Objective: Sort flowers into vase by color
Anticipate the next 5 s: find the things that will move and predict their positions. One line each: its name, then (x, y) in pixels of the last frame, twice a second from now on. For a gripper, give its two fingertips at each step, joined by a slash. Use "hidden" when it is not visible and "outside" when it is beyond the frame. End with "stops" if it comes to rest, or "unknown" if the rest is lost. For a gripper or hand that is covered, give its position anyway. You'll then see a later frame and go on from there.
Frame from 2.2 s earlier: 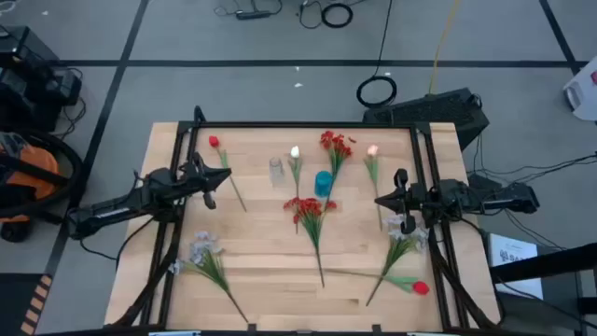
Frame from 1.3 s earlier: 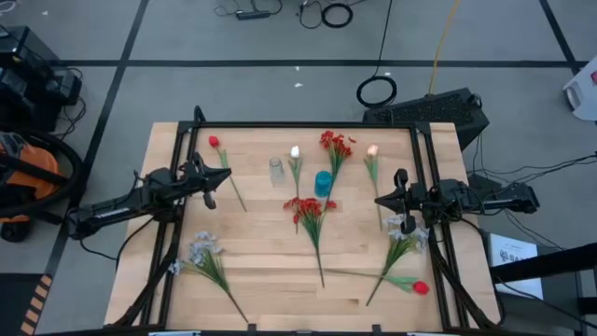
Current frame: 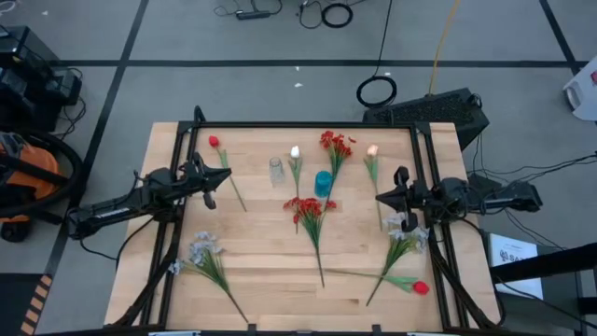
red flower bunch: (335, 162) (335, 162) (335, 162) (335, 162) (335, 162) (337, 162) (344, 146) (351, 122) (335, 122) (323, 135) (324, 145)
robot's right gripper: (375, 197)/(375, 197) (358, 153)/(358, 153) (340, 140)/(340, 140) (340, 147)/(344, 147) (333, 158)/(345, 157) (336, 164)/(343, 164) (337, 145)/(338, 145) (352, 114)/(353, 114) (330, 122)/(330, 122) (318, 136)/(318, 136) (321, 141)/(321, 141)

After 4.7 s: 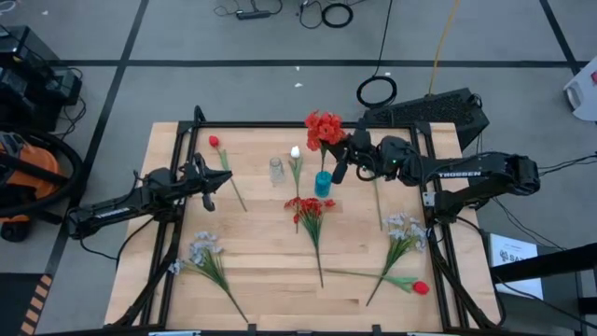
red flower bunch: (324, 139) (325, 148) (326, 158) (322, 163) (323, 163) (325, 165) (324, 164) (323, 160) (324, 157) stops
robot's left gripper: (232, 173)/(232, 175) (229, 173)/(229, 174) (224, 166)/(225, 166) (225, 170)/(225, 170) (227, 176)/(227, 176) (228, 176)/(228, 176) (228, 176)/(228, 176) (230, 183)/(230, 183) (251, 206)/(251, 206) (253, 240)/(253, 240) (238, 264)/(240, 264)
robot's right gripper: (320, 138)/(320, 138) (322, 146)/(322, 146) (324, 154)/(324, 154) (317, 161)/(318, 160) (318, 163)/(319, 161) (323, 167)/(327, 159) (337, 170)/(341, 161) (358, 184)/(359, 183) (367, 199)/(367, 199) (368, 205)/(368, 205) (366, 204)/(366, 204)

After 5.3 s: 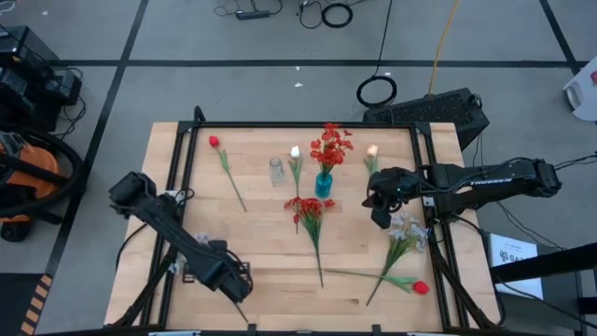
pale blue flower bunch: (210, 270) (211, 270) (214, 268) (216, 267) (221, 265) (235, 253) (231, 184) (215, 133) (215, 112) (255, 107) (269, 101)
robot's left gripper: (216, 275)/(223, 275) (207, 287)/(221, 285) (216, 285)/(230, 283) (218, 282)/(232, 280) (224, 279)/(237, 277) (232, 263)/(233, 264) (239, 206)/(240, 206) (215, 139)/(215, 139) (221, 135)/(221, 135) (252, 128)/(252, 129) (273, 117)/(273, 118)
robot's right gripper: (362, 205)/(362, 205) (360, 204)/(360, 204) (360, 204)/(360, 204) (360, 204)/(360, 204) (360, 204)/(360, 204) (358, 203)/(358, 203) (356, 202)/(356, 202) (356, 202)/(356, 201) (353, 193)/(353, 193) stops

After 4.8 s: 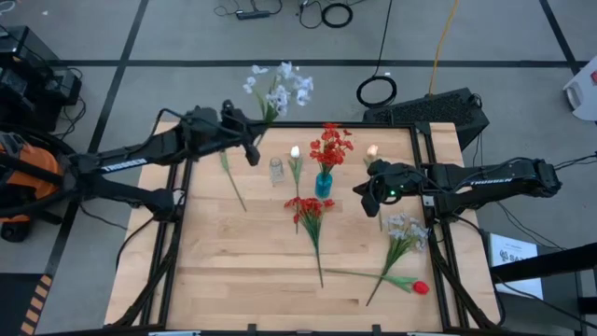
pale blue flower bunch: (274, 101) (262, 101) (267, 109) (271, 117) (275, 125) (277, 133) (279, 141) (278, 140) (281, 138) stops
robot's left gripper: (269, 121)/(269, 122) (271, 122)/(271, 122) (278, 132)/(278, 133) (277, 140)/(277, 140) (277, 139)/(278, 143) (278, 146)/(279, 150) (277, 152)/(278, 157) (274, 153)/(276, 164) (253, 157)/(257, 166) (237, 171)/(244, 175) (236, 178)/(242, 182)
robot's right gripper: (353, 190)/(353, 190) (353, 190)/(353, 190) (353, 190)/(353, 190) (353, 190)/(353, 190) (353, 190)/(353, 190) (353, 190)/(353, 190) (353, 187)/(353, 187) (353, 187)/(353, 187) (362, 186)/(362, 186) (369, 178)/(369, 178) (372, 171)/(374, 171)

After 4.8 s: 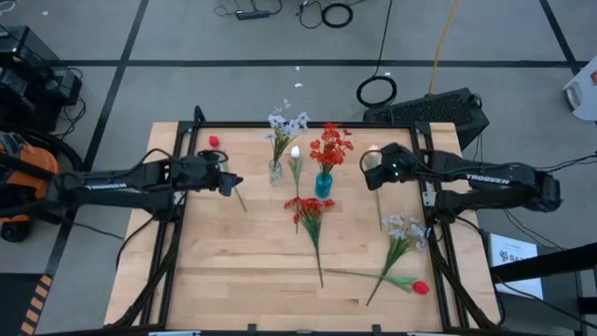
pale pink tulip: (375, 182) (375, 182) (375, 182) (378, 177) (383, 169) (360, 161) (337, 153) (284, 162) (261, 173) (258, 168) (258, 158)
robot's left gripper: (237, 175)/(243, 178) (235, 182)/(242, 186) (236, 185)/(243, 189) (236, 185)/(243, 189) (239, 183)/(245, 187) (248, 169)/(253, 174) (254, 162)/(258, 169) (255, 154)/(257, 163) (256, 162)/(256, 174) (257, 165)/(258, 177) (255, 160)/(256, 172)
robot's right gripper: (372, 172)/(373, 171) (376, 176)/(380, 175) (374, 186)/(381, 184) (376, 189)/(376, 189) (384, 181)/(384, 181) (371, 152)/(371, 152) (339, 164)/(339, 164) (285, 173)/(285, 173) (262, 181)/(262, 181) (259, 170)/(259, 170) (262, 168)/(262, 168)

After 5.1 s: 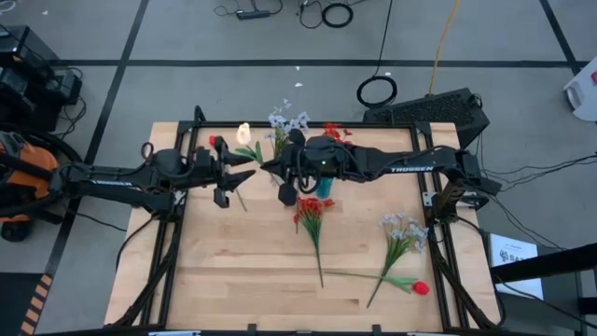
pale pink tulip: (257, 156) (256, 161) (255, 163) (256, 156) (256, 142) (263, 139) (265, 141) (262, 144) (259, 147) stops
robot's left gripper: (254, 158)/(255, 171) (263, 161)/(263, 173) (263, 165)/(263, 166) (263, 159)/(263, 160) (260, 142)/(261, 142) (268, 139)/(268, 139) (274, 140)/(274, 140) (272, 139)/(274, 143) (271, 136)/(275, 146) (258, 143)/(263, 154) (242, 157)/(247, 167)
robot's right gripper: (262, 167)/(262, 167) (260, 172)/(260, 172) (260, 172)/(260, 172) (277, 169)/(280, 162) (324, 171)/(327, 168) (341, 185)/(341, 185) (349, 198)/(349, 198) (332, 215)/(332, 215) (322, 220)/(330, 216) (319, 218)/(326, 212) (315, 223)/(323, 218)

